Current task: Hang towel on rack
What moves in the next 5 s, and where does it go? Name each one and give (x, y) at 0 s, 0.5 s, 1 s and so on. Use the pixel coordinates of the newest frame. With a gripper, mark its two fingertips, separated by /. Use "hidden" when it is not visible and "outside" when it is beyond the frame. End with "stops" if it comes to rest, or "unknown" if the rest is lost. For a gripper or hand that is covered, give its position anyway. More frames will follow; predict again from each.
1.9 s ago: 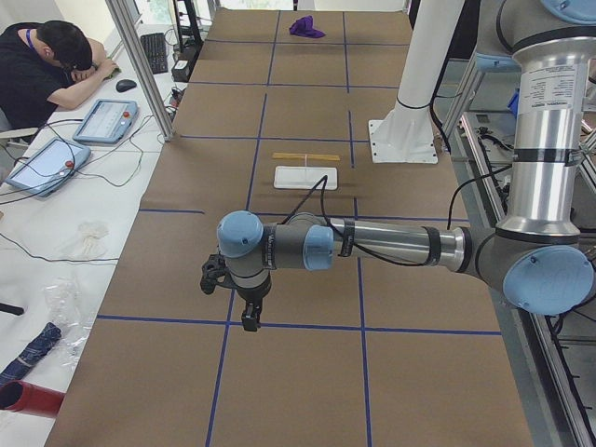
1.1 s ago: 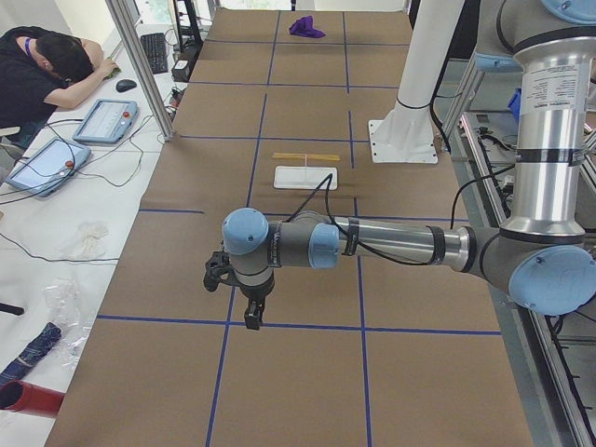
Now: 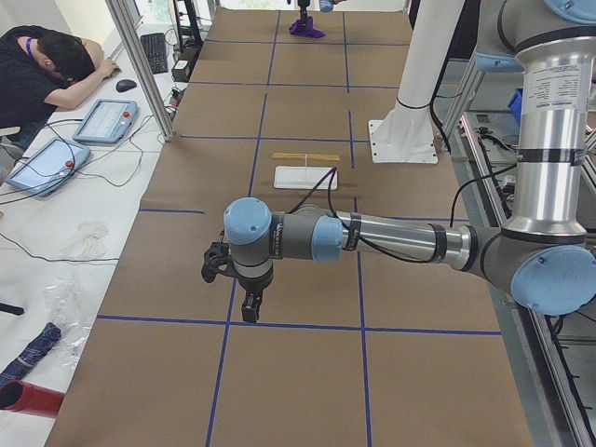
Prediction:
purple towel: (305, 28) (305, 29) (301, 26) (287, 16) (273, 7) (272, 28) (274, 55) (277, 71) (282, 70) stops
robot's left gripper: (254, 317)/(263, 284) (252, 314)/(261, 281) (251, 311)/(260, 278) (250, 308)/(259, 276) (237, 287)/(250, 256) (205, 232)/(221, 206) (216, 187)/(224, 161) (249, 144)/(244, 119) (276, 114)/(263, 92) (281, 101)/(266, 81) (283, 96)/(270, 79)
robot's right gripper: (305, 30)/(304, 22) (308, 33)/(307, 25) (309, 33)/(308, 30) (302, 24)/(302, 24) (279, 2)/(279, 2) (254, 26)/(253, 26) (269, 64)/(268, 64) (276, 65)/(276, 64) (280, 64)/(280, 64) stops

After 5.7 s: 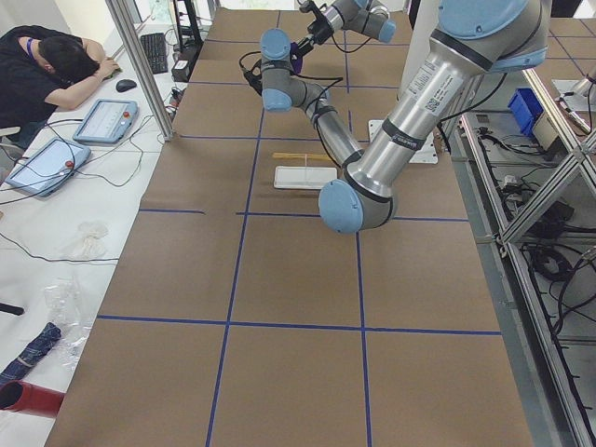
purple towel: (286, 73) (285, 82) (284, 91) (286, 100) (293, 109) (299, 114) (305, 117) (311, 122) (306, 138) (301, 155) (300, 166)
robot's left gripper: (277, 83)/(277, 82) (279, 73)/(278, 72) (275, 70)/(275, 69) (274, 67)/(273, 66) (284, 69)/(284, 68) (285, 81)/(285, 81) (297, 86)/(297, 85) (305, 94)/(305, 93) (303, 127)/(302, 127) (295, 163)/(295, 163) (294, 179)/(293, 176)
robot's right gripper: (286, 63)/(285, 63) (297, 62)/(292, 56) (303, 49)/(300, 38) (301, 33)/(297, 19) (296, 15)/(294, 5) (295, 12)/(293, 3) (296, 14)/(295, 4) (299, 16)/(297, 6) (297, 11)/(294, 2) stops

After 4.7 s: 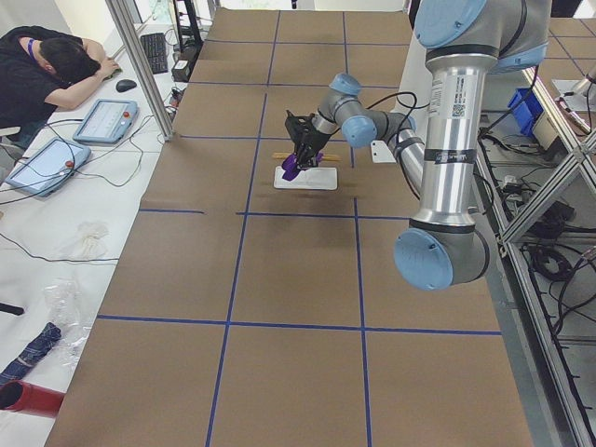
robot's left gripper: (294, 172)/(294, 172) (295, 184)/(292, 174) (294, 190)/(292, 173) (262, 209)/(269, 191) (237, 266)/(249, 242) (239, 324)/(251, 292) (250, 331)/(257, 296) stops

